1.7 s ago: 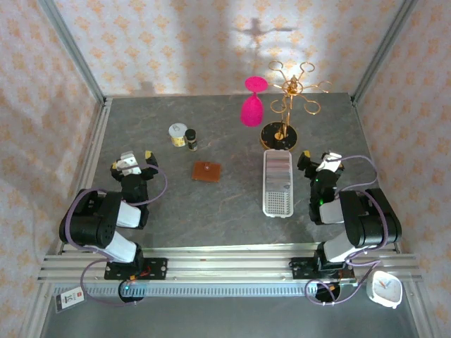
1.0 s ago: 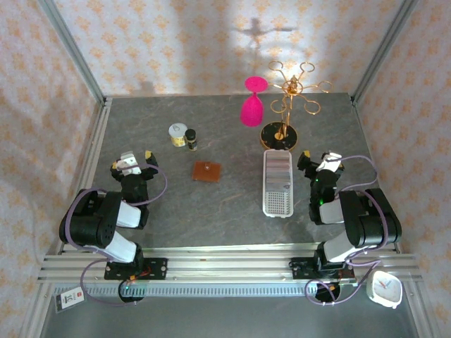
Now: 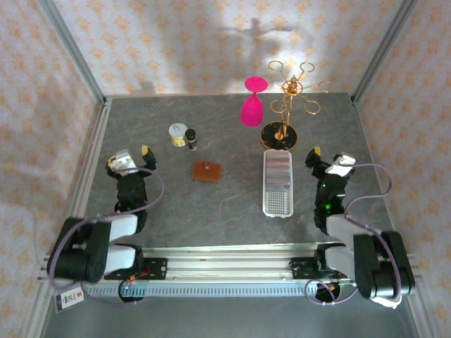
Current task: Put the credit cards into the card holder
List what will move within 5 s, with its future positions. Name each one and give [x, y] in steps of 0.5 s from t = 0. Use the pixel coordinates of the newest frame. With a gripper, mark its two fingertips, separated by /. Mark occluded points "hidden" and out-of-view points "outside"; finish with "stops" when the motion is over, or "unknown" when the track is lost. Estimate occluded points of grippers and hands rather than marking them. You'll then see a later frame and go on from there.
robot's left gripper: [116, 156]/[142, 147] [127, 157]/[145, 146] [145, 176]/[158, 163] [159, 187]/[168, 173] [160, 187]/[168, 174] [160, 191]/[169, 177] [161, 191]/[169, 178] [170, 186]/[180, 177] [183, 183]/[191, 177] [192, 185]/[198, 180] [203, 181]/[203, 181]
robot's right gripper: [319, 149]/[343, 159] [330, 152]/[346, 169] [296, 145]/[311, 153] [216, 154]/[226, 153] [209, 155]/[214, 154] [222, 162]/[227, 161] [220, 178]/[225, 177] [214, 169]/[215, 168] [214, 170]/[214, 170] [215, 172]/[215, 172] [218, 173]/[218, 173]

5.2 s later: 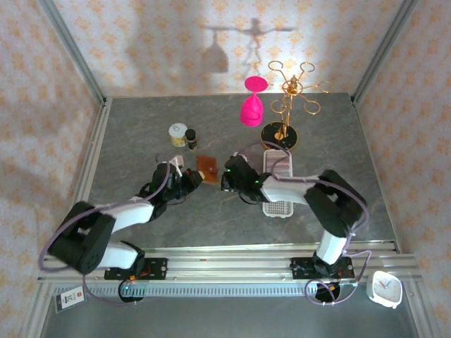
brown leather card holder: [206, 170] [211, 165] [218, 169] [212, 167] [209, 166] [212, 168] [217, 172] [218, 181] [218, 195] stops
robot's left gripper: [202, 176]/[203, 176] [204, 174]/[204, 174] [212, 179]/[212, 179] [211, 177]/[211, 177] [201, 175]/[201, 175] [208, 179]/[208, 180] [211, 180]/[211, 180] [209, 189]/[210, 189] [203, 202]/[211, 200] [191, 198]/[208, 194] [196, 199]/[215, 194]
robot's right gripper: [224, 179]/[226, 180] [226, 164]/[238, 163] [221, 165]/[237, 164] [220, 167]/[238, 167] [244, 171]/[260, 174] [228, 169]/[239, 168] [233, 171]/[236, 171] [233, 182]/[233, 182] [232, 195]/[232, 195] stops

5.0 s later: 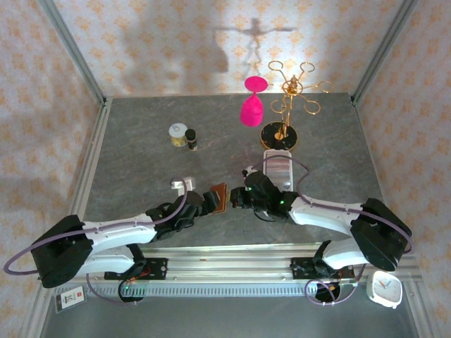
brown leather card holder: [218, 198] [219, 195] [218, 197] [216, 200] [216, 204] [216, 206] [215, 206] [214, 206] [214, 206] [218, 205] [219, 204]
robot's left gripper: [196, 199]/[214, 194] [204, 198]/[222, 194] [201, 197]/[215, 193] [195, 204]/[200, 203] [198, 212]/[199, 211] [187, 212]/[197, 209] [192, 193]/[201, 190] [210, 203]/[221, 201] [212, 207]/[224, 204] [216, 205]/[225, 203] [216, 205]/[222, 204]
robot's right gripper: [231, 195]/[231, 195] [230, 193]/[230, 193] [234, 192]/[234, 192] [243, 193]/[243, 193] [247, 202]/[247, 202] [245, 205]/[245, 205] [241, 203]/[241, 203] stops

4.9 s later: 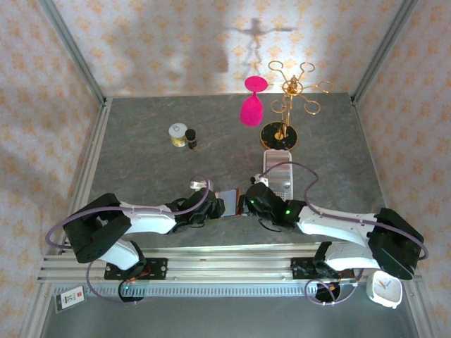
robot's left gripper: [216, 205]/[222, 204] [213, 204]/[224, 202] [218, 207]/[228, 204] [219, 207]/[224, 206] [219, 208]/[220, 208] [219, 208]/[220, 208] [219, 208]/[220, 208] [219, 208]/[220, 208] [219, 209]/[220, 209] [215, 207]/[221, 206] [198, 200]/[205, 198]
robot's right gripper: [241, 200]/[241, 200] [239, 199]/[239, 199] [239, 200]/[239, 200] [242, 199]/[242, 199] [246, 199]/[247, 199] [245, 194]/[252, 195] [229, 201]/[236, 201] [224, 205]/[230, 206] [226, 207]/[229, 208] stops

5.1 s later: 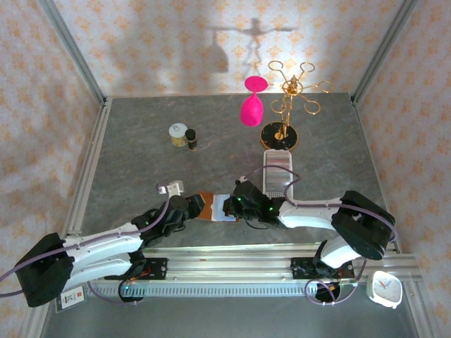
robot's left gripper: [193, 200]/[201, 197] [189, 208]/[194, 206] [185, 206]/[191, 203] [179, 203]/[191, 199] [185, 195]/[199, 191] [190, 194]/[204, 192] [196, 201]/[209, 200] [201, 204]/[209, 204] [202, 207]/[206, 207] [201, 210]/[204, 210] [202, 212]/[205, 212]
robot's right gripper: [225, 206]/[225, 206] [210, 200]/[213, 201] [199, 199]/[206, 201] [206, 188]/[212, 189] [242, 174]/[250, 175] [244, 178]/[264, 166] [256, 192]/[265, 165] [270, 189]/[272, 164] [274, 188]/[273, 164] stops

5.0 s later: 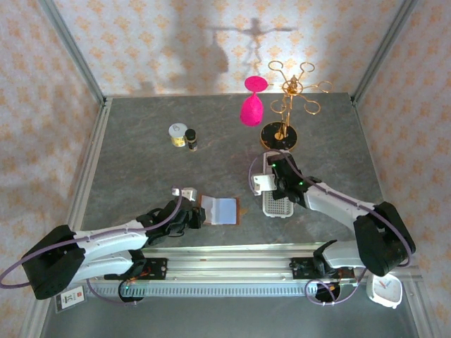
silver credit card: hidden hidden hidden hidden hidden hidden hidden [244, 176] [237, 190] [230, 201] [224, 206]
robot's left gripper: [201, 212]/[204, 212] [201, 213]/[204, 213] [201, 213]/[204, 213] [201, 213]/[203, 213] [202, 213]/[204, 213] [200, 213]/[205, 213] [193, 211]/[204, 211] [192, 200]/[204, 200] [199, 204]/[207, 203] [200, 208]/[207, 208] [200, 211]/[204, 211]
robot's right gripper: [276, 185]/[272, 162] [276, 185]/[273, 168] [276, 183]/[274, 174] [276, 180]/[275, 176] [276, 177]/[276, 177] [278, 177]/[278, 177] [277, 185]/[277, 184] [259, 166]/[259, 165] [243, 186]/[243, 186] [233, 199]/[233, 199] [228, 204]/[228, 204]

